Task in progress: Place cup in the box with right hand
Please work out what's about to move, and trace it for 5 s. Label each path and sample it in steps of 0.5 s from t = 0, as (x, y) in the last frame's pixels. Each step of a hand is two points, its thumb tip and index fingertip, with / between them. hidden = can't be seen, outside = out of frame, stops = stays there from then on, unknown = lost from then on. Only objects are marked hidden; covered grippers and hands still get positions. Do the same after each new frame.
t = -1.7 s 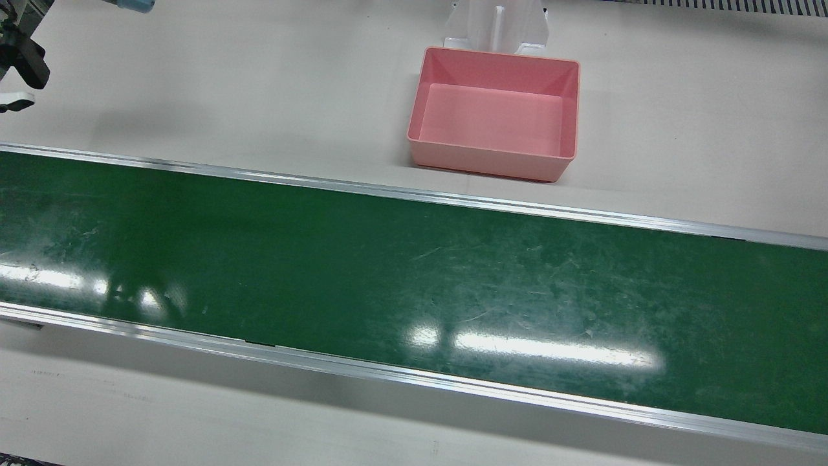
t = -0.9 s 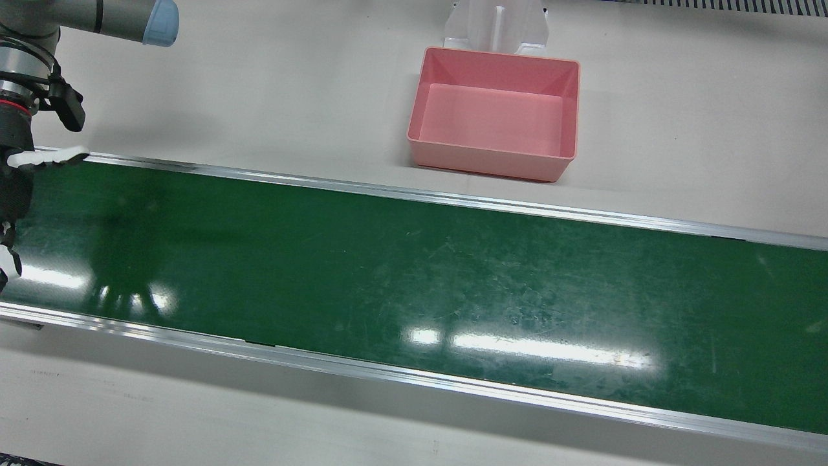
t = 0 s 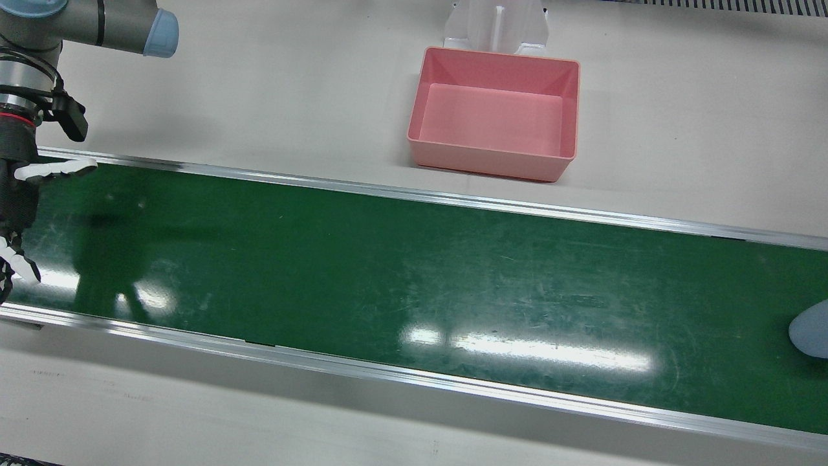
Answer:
light blue plastic cup: (827, 329) (739, 313) (649, 297) (560, 281) (469, 269) (384, 258) (303, 247) (223, 237) (146, 227) (108, 219) (113, 179)
robot hand: (97, 166)/(39, 281) (105, 166)/(50, 283) (113, 166)/(61, 284) (120, 166)/(72, 286) (132, 166)/(84, 280) (141, 165)/(94, 279) (147, 163)/(104, 280) (153, 164)/(111, 280) (157, 167)/(116, 277) (147, 191)/(120, 258) (163, 167)/(148, 211)

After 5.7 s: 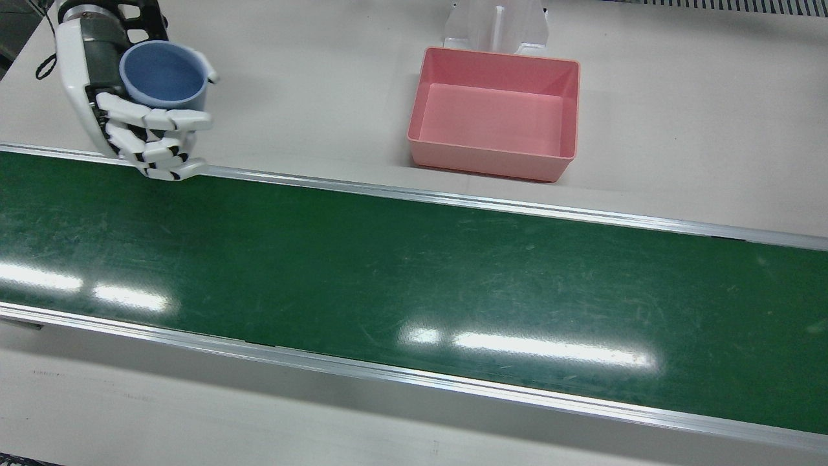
light blue plastic cup: (166, 91) (303, 54) (441, 18) (455, 26) (459, 38) (454, 60) (449, 81) (445, 101) stops
robot hand: (216, 79)/(211, 120) (344, 41)/(357, 64) (473, 3)/(503, 8) (485, 0)/(516, 7) (484, 0)/(515, 11) (437, 2)/(468, 24) (389, 4)/(420, 36) (339, 6)/(368, 51) (257, 14)/(254, 85) (174, 21)/(141, 119) (98, 28)/(36, 150)

